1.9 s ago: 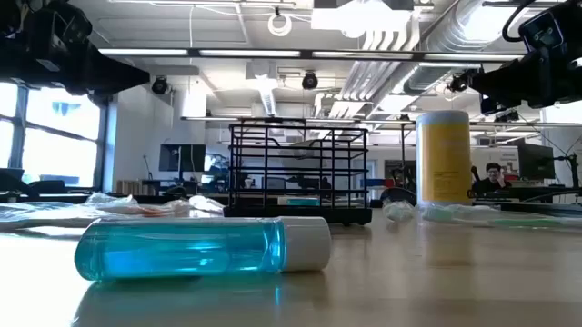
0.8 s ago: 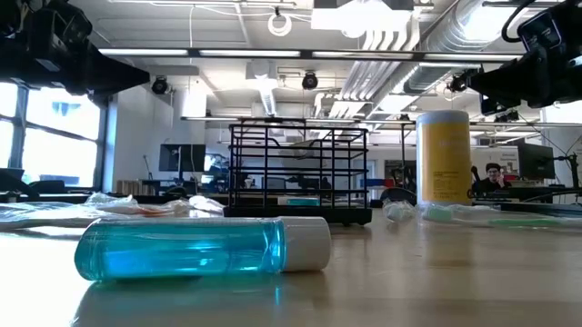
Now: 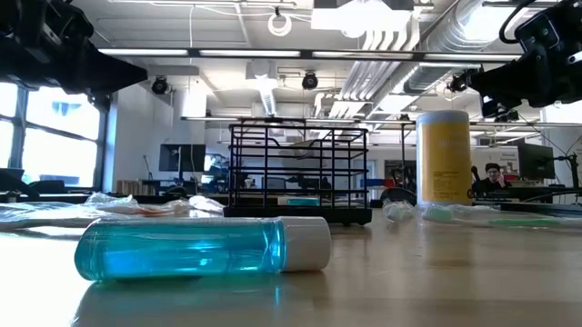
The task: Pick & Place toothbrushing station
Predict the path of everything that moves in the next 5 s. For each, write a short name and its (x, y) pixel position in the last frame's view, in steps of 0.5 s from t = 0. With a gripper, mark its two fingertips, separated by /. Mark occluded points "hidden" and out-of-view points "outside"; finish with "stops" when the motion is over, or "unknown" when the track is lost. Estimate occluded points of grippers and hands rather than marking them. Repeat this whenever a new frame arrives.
robot's left gripper: (141, 68)/(141, 68) (144, 68)/(144, 68) (142, 64)/(137, 58) (144, 70)/(133, 58) (143, 72)/(133, 60) (144, 73)/(133, 61) (146, 80)/(137, 69) (149, 83)/(139, 72) stops
robot's right gripper: (466, 86)/(466, 86) (440, 69)/(437, 72) (356, 78)/(359, 78) (288, 116)/(292, 114) (277, 152)/(281, 150) (279, 148)/(283, 145) (309, 160)/(315, 157) (331, 194)/(336, 190) (338, 209)/(342, 205) (349, 215)/(353, 214) (351, 214)/(356, 211)

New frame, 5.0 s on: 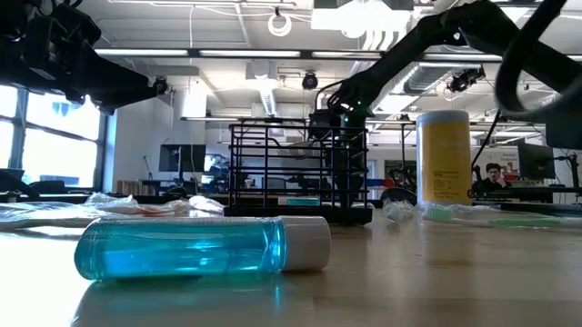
green toothbrush in clear wrapper: (351, 205) (351, 205) (352, 205) (355, 205) (358, 205) (361, 205) (361, 205) (361, 205) (361, 205) (361, 205) (374, 193)
robot's right gripper: (351, 214)/(356, 211) (349, 212)/(353, 207) (351, 207)/(352, 206) (361, 206)/(361, 206) (364, 206)/(364, 206) (361, 185)/(361, 185) (356, 188)/(356, 187) (354, 194)/(360, 191) (351, 209)/(357, 205) (364, 213)/(367, 212) (376, 192)/(376, 191)

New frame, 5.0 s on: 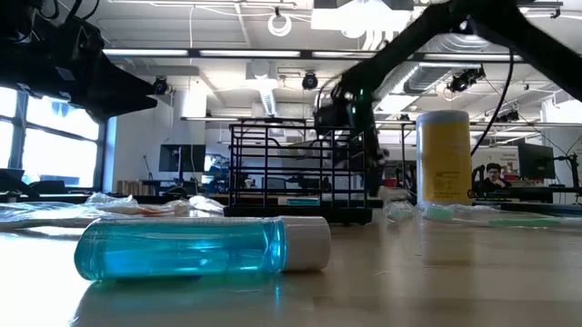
green toothbrush in clear wrapper: (374, 193) (343, 127) (313, 61) (306, 35) (314, 35) (322, 36) (326, 37) (328, 37) (320, 32) (276, 41) (250, 60)
robot's left gripper: (149, 95)/(148, 83) (153, 40)/(144, 20) outside outside outside outside outside outside outside outside (257, 3)/(257, 3)
robot's right gripper: (376, 192)/(376, 191) (346, 89)/(347, 89) (290, 36)/(290, 37) (301, 23)/(300, 25) (312, 30)/(311, 31) (310, 28)/(310, 29) (312, 30)/(311, 31) (316, 35)/(315, 36) (333, 34)/(325, 44) (379, 46)/(374, 55) (370, 75)/(368, 81)

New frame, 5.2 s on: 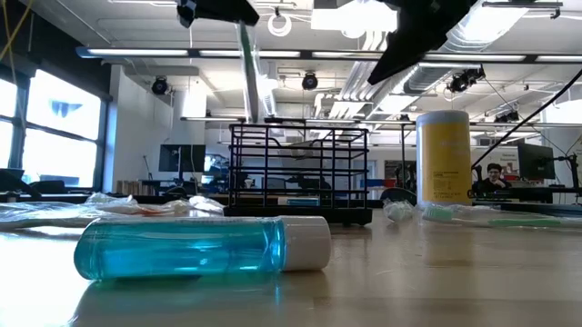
green toothbrush in clear wrapper: (249, 67) (249, 96) (248, 124) (254, 134) (253, 135) (248, 135) (248, 139) (256, 143) stops
robot's left gripper: (256, 10)/(256, 10) (257, 49)/(257, 49) (262, 81)/(262, 80) (265, 95)/(266, 94) (263, 95)/(264, 94) (258, 99)/(263, 96) (255, 74)/(265, 62) (266, 1)/outside (275, 64)/(278, 60) (277, 147)/(278, 146) (286, 169)/(286, 169)
robot's right gripper: (370, 77)/(368, 83) (371, 78)/(369, 84) (380, 99)/(376, 102) (382, 102)/(378, 105) (384, 101)/(379, 105) (385, 101)/(380, 106) (385, 102)/(380, 106) (401, 114)/(396, 117) (406, 117)/(401, 121) stops

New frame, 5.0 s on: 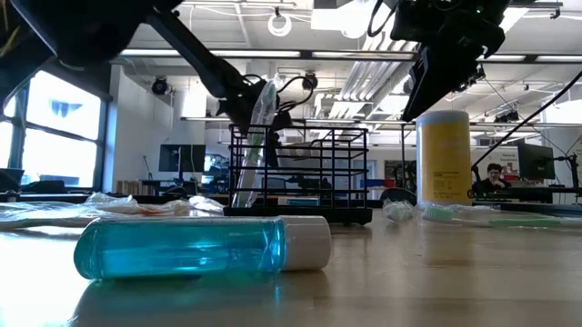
blue mouthwash bottle with white cap: (298, 202) (298, 202) (298, 202) (298, 202) (298, 202) (294, 197) (281, 159) (276, 70) (295, 8) (303, 15) (318, 23)
robot's left gripper: (286, 169)/(286, 169) (284, 185)/(284, 186) (280, 193)/(280, 194) (280, 199)/(280, 201) (280, 200)/(280, 201) (272, 199)/(272, 201) (256, 143)/(254, 145) (261, 41)/(254, 47) outside outside (300, 1)/(291, 11)
robot's right gripper: (408, 119)/(403, 122) (408, 119)/(403, 122) (408, 119)/(403, 122) (406, 118)/(401, 121) (406, 118)/(401, 121) (404, 121)/(401, 124) (404, 121)/(401, 124) (379, 76)/(372, 91) (341, 16)/(335, 38) outside/(325, 8) outside/(317, 43)

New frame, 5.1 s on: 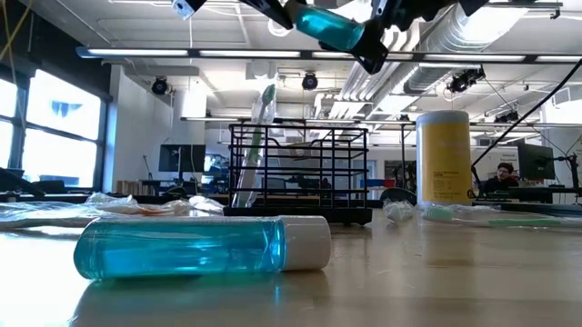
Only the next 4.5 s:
robot's left gripper: outside/(293, 9) outside/(298, 5) outside/(298, 6) outside outside outside outside (306, 4)/outside (310, 20)/(311, 1) (316, 18)/(317, 3)
robot's right gripper: outside/(319, 42) (332, 7)/(325, 42) (330, 21)/(327, 31) (331, 23)/(328, 33) (327, 32)/(324, 41) stops

